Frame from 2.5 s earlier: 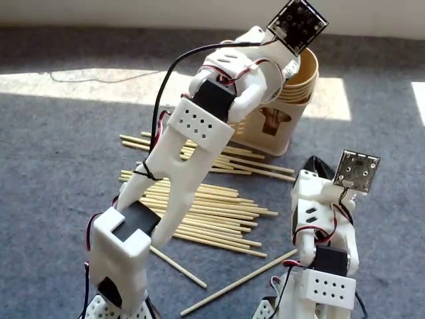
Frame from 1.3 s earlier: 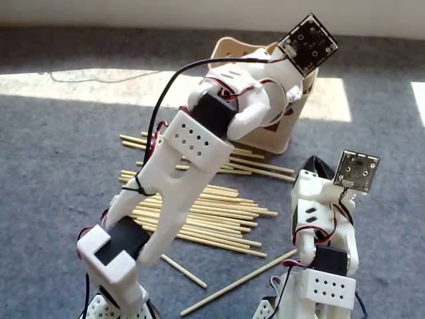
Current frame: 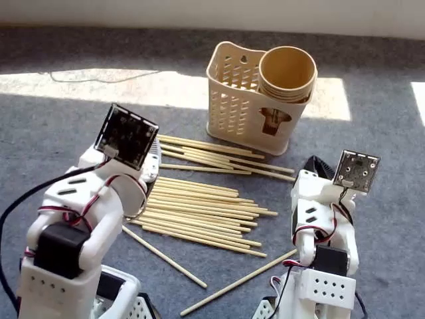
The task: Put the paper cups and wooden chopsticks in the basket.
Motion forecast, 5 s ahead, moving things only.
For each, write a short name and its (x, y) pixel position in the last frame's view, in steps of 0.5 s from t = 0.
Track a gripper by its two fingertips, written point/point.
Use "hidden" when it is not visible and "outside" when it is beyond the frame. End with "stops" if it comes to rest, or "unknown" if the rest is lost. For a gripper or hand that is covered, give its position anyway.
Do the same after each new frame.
left gripper: (133, 138)/(155, 141) (93, 159)/(113, 157) (80, 184)/(98, 182) (75, 194)/(92, 192) (75, 195)/(92, 192) (76, 195)/(93, 193) (77, 196)/(95, 193) (78, 196)/(95, 193) (78, 196)/(95, 193) (78, 196)/(96, 193) (68, 198)/(86, 195)
right gripper: (312, 157)/(315, 156) (312, 157)/(315, 156) (307, 163)/(311, 162) (302, 180)/(308, 179) (296, 205)/(305, 204) (290, 229)/(302, 229) (287, 242)/(305, 241) (287, 247)/(305, 245) (284, 261)/(301, 258) (287, 259)/(303, 259) (274, 239)/(291, 234)

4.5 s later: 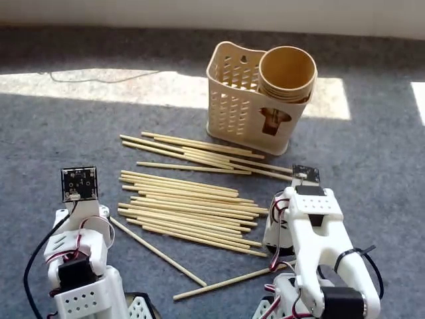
wooden chopstick: (235, 280) (235, 280) (235, 280) (235, 280) (235, 280) (235, 279) (234, 277) (234, 276) (230, 262) (224, 246) (235, 188)
wooden chopstick: (155, 251) (155, 251) (155, 251) (155, 251) (155, 251) (155, 250) (155, 246) (155, 241) stops
left gripper: (78, 196)/(96, 193) (68, 198)/(86, 195) (49, 203)/(66, 198) stops
right gripper: (287, 259)/(303, 259) (274, 239)/(291, 234) (238, 253)/(251, 241) (214, 276)/(223, 262) (208, 282)/(216, 267) (204, 285)/(211, 271) (211, 281)/(215, 271) (218, 277)/(220, 272) (218, 261)/(221, 256) (216, 241)/(220, 237) (230, 179)/(234, 177)

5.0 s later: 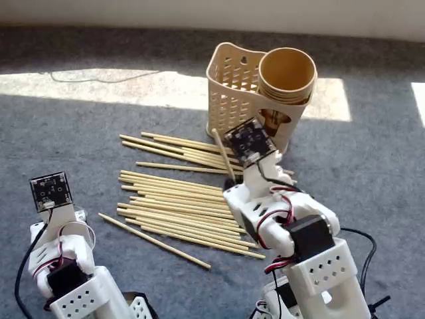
wooden chopstick: (235, 188) (236, 106) (243, 45) (247, 45) (241, 60) (236, 66) (231, 73) (227, 78) stops
right gripper: (230, 179)/(234, 177) (230, 98)/(240, 100) (239, 40)/(249, 40) (244, 34)/(253, 34) (236, 54)/(244, 54) (218, 79)/(230, 75) (201, 104)/(216, 95) (183, 136)/(200, 124) (163, 200)/(176, 186) (155, 245)/(165, 230) (157, 251)/(166, 237)

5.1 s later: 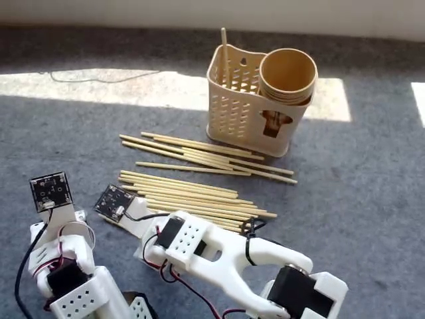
wooden chopstick: (155, 241) (155, 241) (155, 245) (173, 245) (183, 211) (195, 170) (195, 107) (239, 41) (249, 39) (243, 53) (223, 91)
right gripper: (157, 251)/(166, 237) (159, 251)/(167, 239) (161, 252)/(165, 247) (171, 247)/(175, 242) (179, 211)/(183, 207) (192, 170)/(197, 168) (194, 112)/(200, 111) (238, 35)/(246, 33) (251, 26)/(259, 28) (245, 36)/(255, 35) (236, 58)/(256, 52)

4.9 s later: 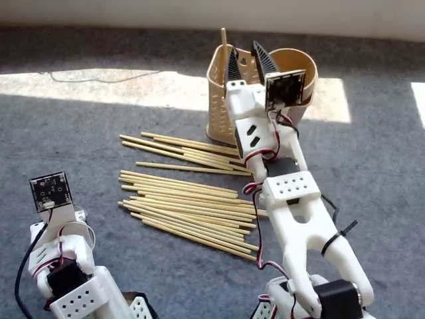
wooden chopstick: (203, 241) (203, 241) (203, 241) (203, 241) (203, 241) (203, 241) (203, 241) (203, 240) (203, 239) (200, 247) (193, 244)
wooden chopstick: (191, 233) (191, 233) (191, 233) (191, 233) (191, 233) (191, 233) (191, 233) (191, 233) (191, 233) (187, 243) (182, 243)
left gripper: (49, 203)/(66, 198) (49, 203)/(66, 198) (56, 199)/(74, 195) (87, 190)/(104, 194) (133, 197)/(146, 209) (174, 217)/(180, 232) (195, 226)/(197, 244) (198, 228)/(198, 244) (198, 229)/(198, 243) (197, 239)/(196, 249) (195, 240)/(195, 246)
right gripper: (234, 48)/(254, 42) (241, 99)/(261, 92) (249, 134)/(268, 129) (268, 140)/(286, 138) (298, 138)/(315, 140) (330, 139)/(348, 144) (358, 141)/(375, 149) (371, 143)/(388, 151) (376, 143)/(394, 152) stops

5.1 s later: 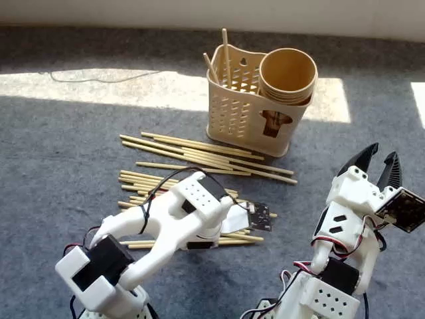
wooden chopstick: (192, 244) (184, 227) (182, 196) (195, 146) (213, 104) (231, 61) (240, 49) hidden (228, 80) stops
wooden chopstick: (181, 243) (173, 228) (171, 199) (186, 153) (206, 110) (226, 68) (236, 56) hidden hidden hidden (226, 105)
left gripper: (195, 240)/(195, 245) (185, 223)/(186, 229) (184, 190)/(187, 195) (199, 135)/(205, 140) (217, 88)/(225, 92) (236, 40)/(246, 45) (243, 34)/(258, 40) (232, 52)/(254, 59) (201, 73)/(223, 77) (148, 101)/(170, 103) (116, 118)/(138, 118)
right gripper: (377, 143)/(395, 152) (375, 142)/(393, 151) (371, 140)/(389, 148) (370, 140)/(388, 148) (366, 139)/(384, 146) (362, 137)/(380, 144) (361, 137)/(379, 144) (361, 137)/(379, 144) (354, 136)/(372, 142) (338, 134)/(356, 138) (329, 133)/(347, 136)

